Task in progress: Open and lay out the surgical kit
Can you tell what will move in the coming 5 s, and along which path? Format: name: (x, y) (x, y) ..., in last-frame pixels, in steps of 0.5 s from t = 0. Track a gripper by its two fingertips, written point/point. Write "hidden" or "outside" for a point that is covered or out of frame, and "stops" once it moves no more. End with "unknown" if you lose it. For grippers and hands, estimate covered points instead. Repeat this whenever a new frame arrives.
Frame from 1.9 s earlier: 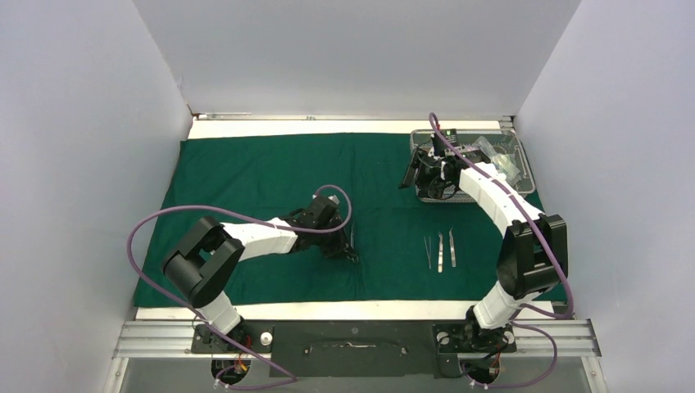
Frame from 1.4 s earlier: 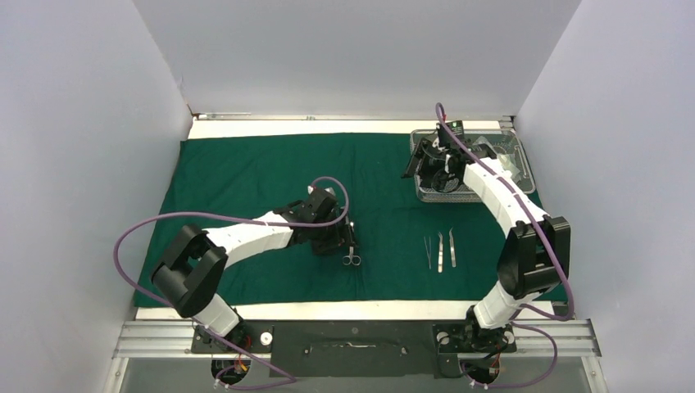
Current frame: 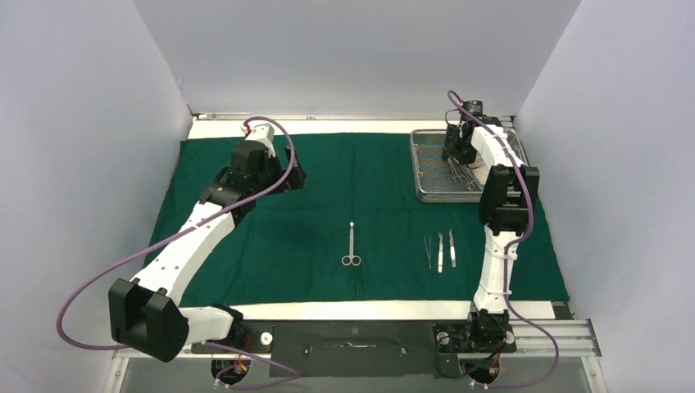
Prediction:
short steel forceps: (455, 170) (455, 170) (455, 170) (455, 170) (455, 170) (450, 168) (448, 160) (429, 158) (382, 183) (352, 198) (344, 198)
left gripper: (288, 190)/(305, 179) (292, 189)/(308, 178) (294, 189)/(311, 177) (294, 190)/(312, 179) (294, 190)/(312, 179) (296, 190)/(314, 179) (301, 191)/(321, 180) (310, 191)/(332, 179) (322, 191)/(341, 175) (332, 194)/(344, 178) (333, 192)/(341, 181)
right gripper: (444, 160)/(459, 164) (444, 167)/(457, 171) (449, 170)/(456, 172) (450, 170)/(454, 172) (451, 170)/(454, 171) (447, 166)/(450, 167) (446, 156)/(449, 158) (427, 155)/(430, 158) (380, 179)/(382, 183) (350, 194)/(352, 198) (341, 193)/(343, 197)

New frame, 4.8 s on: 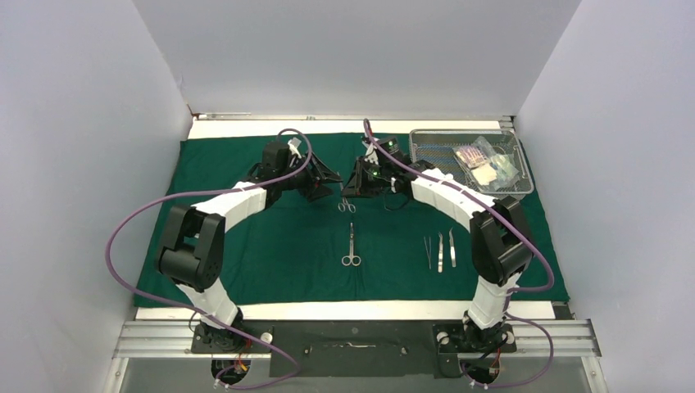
short steel forceps: (345, 196) (341, 199) (337, 206) (332, 229) (337, 244) (332, 246) stops
left gripper: (332, 193)/(342, 179) (334, 191)/(338, 184) (332, 194)/(334, 190) (329, 216)/(331, 213) (337, 231)/(339, 228) (332, 232)/(334, 229) (330, 234)/(333, 231) (319, 224)/(331, 219) (305, 205)/(328, 199) (296, 198)/(317, 190) (286, 190)/(306, 181)
right gripper: (343, 192)/(345, 195) (338, 195)/(340, 198) (332, 195)/(345, 203) (363, 176)/(383, 183) (385, 173)/(405, 180) (392, 174)/(412, 181) (396, 174)/(416, 182) (406, 168)/(425, 176) (423, 159)/(442, 166) (439, 166)/(456, 173) (455, 173)/(471, 179)

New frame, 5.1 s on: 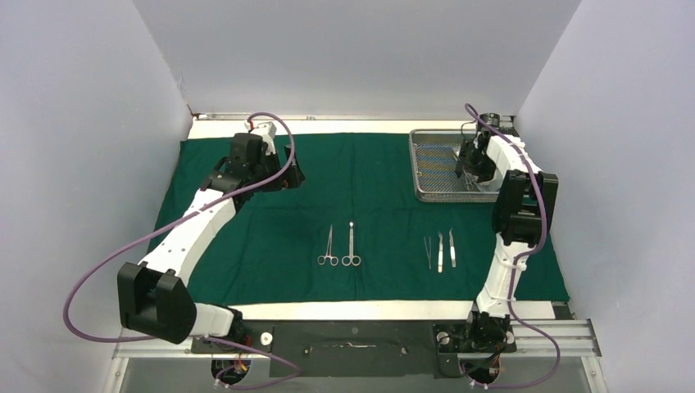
long steel forceps: (466, 175) (466, 175) (454, 175) (438, 176) (438, 176) (438, 176) (438, 175) (440, 175) (442, 173) (443, 168) (443, 154)
right gripper: (457, 174)/(474, 180) (463, 181)/(472, 184) (457, 183)/(461, 185) (441, 182)/(446, 186) (434, 176)/(447, 181) (429, 173)/(447, 174) (433, 176)/(443, 177) (436, 177)/(440, 178) (438, 174)/(442, 175) (440, 167)/(443, 168) (442, 150)/(445, 152)

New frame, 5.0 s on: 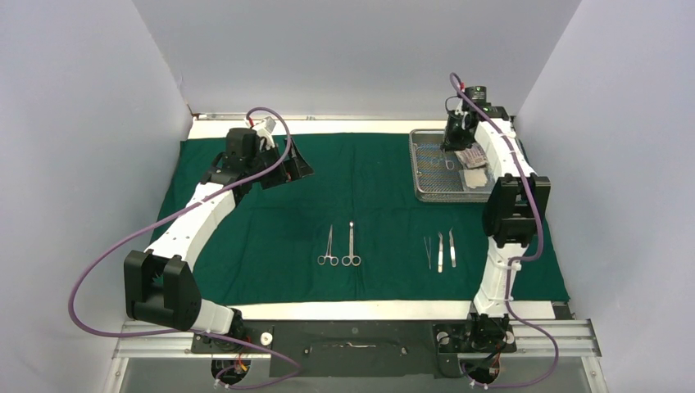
long steel forceps: (443, 152) (381, 179) (339, 191) (327, 194) (326, 196) (321, 199) (301, 215) (299, 246) stops
left gripper: (290, 181)/(313, 172) (304, 188)/(327, 177) (314, 202)/(332, 191) (317, 202)/(326, 195) (317, 204)/(321, 201) (312, 207)/(315, 203) (292, 223)/(295, 219) (290, 250)/(293, 247) (295, 255)/(298, 252) (287, 257)/(294, 253) (276, 234)/(296, 225)
right gripper: (442, 148)/(445, 150) (379, 175)/(381, 178) (337, 186)/(340, 189) (326, 189)/(328, 192) (323, 190)/(329, 195) (321, 181)/(344, 194) (361, 155)/(384, 168) (366, 161)/(390, 174) (368, 164)/(392, 176) (373, 164)/(397, 177) (405, 152)/(428, 162)

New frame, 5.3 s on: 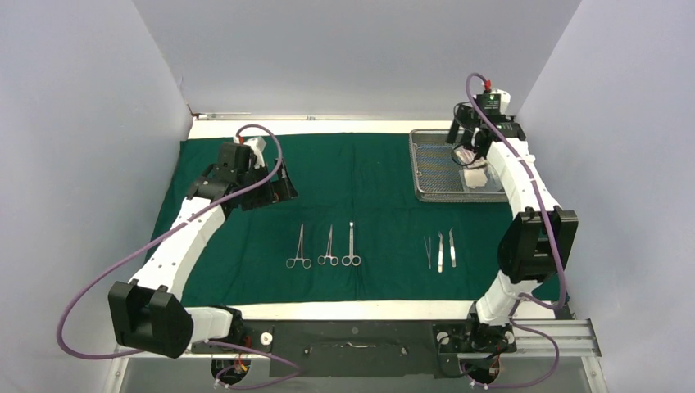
clear bag of white gauze: (476, 177) (476, 177) (476, 177) (476, 177) (474, 176) (470, 162) (420, 148) (359, 158) (332, 173) (325, 178) (284, 202)
left gripper: (275, 203)/(296, 195) (273, 198)/(293, 191) (272, 196)/(291, 189) (271, 196)/(291, 188) (273, 195)/(293, 187) (278, 192)/(299, 183) (285, 186)/(311, 174) (302, 182)/(323, 169) (317, 183)/(326, 175) (316, 187)/(319, 184) (276, 211)/(279, 208)
right gripper: (447, 141)/(467, 149) (463, 156)/(482, 166) (467, 165)/(485, 178) (468, 169)/(485, 182) (471, 171)/(482, 181) (471, 160)/(478, 167) (420, 147)/(426, 153) (357, 157)/(362, 162) (329, 173)/(332, 176) (320, 176)/(337, 181) (340, 164)/(360, 172)

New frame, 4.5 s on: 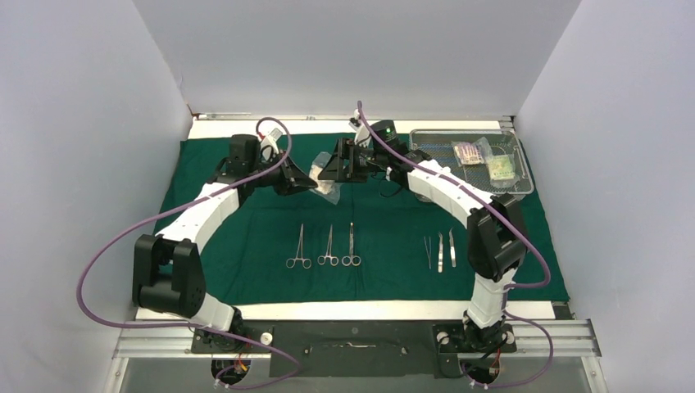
clear bag of white gauze: (325, 178) (280, 204) (259, 222) (248, 236) stops
clear packet with pink striped contents: (469, 153) (469, 153) (469, 153) (469, 153) (469, 153) (469, 153) (469, 153) (469, 153) (469, 151) (467, 154) (474, 130)
left gripper: (316, 188)/(318, 185) (272, 213)/(275, 210) (247, 230)/(254, 225) (230, 237)/(243, 230) (226, 205)/(246, 197) (222, 186)/(239, 174) (227, 182)/(243, 167) (228, 180)/(245, 166) (228, 180)/(245, 166) (230, 183)/(247, 169) (235, 181)/(255, 168)
right gripper: (319, 176)/(338, 181) (342, 163)/(362, 171) (350, 161)/(371, 170) (364, 158)/(385, 167) (428, 136)/(447, 145) (469, 131)/(485, 144) (474, 144)/(489, 163) (471, 151)/(484, 167) (474, 155)/(480, 164) (476, 158)/(479, 163) (482, 135)/(485, 139)

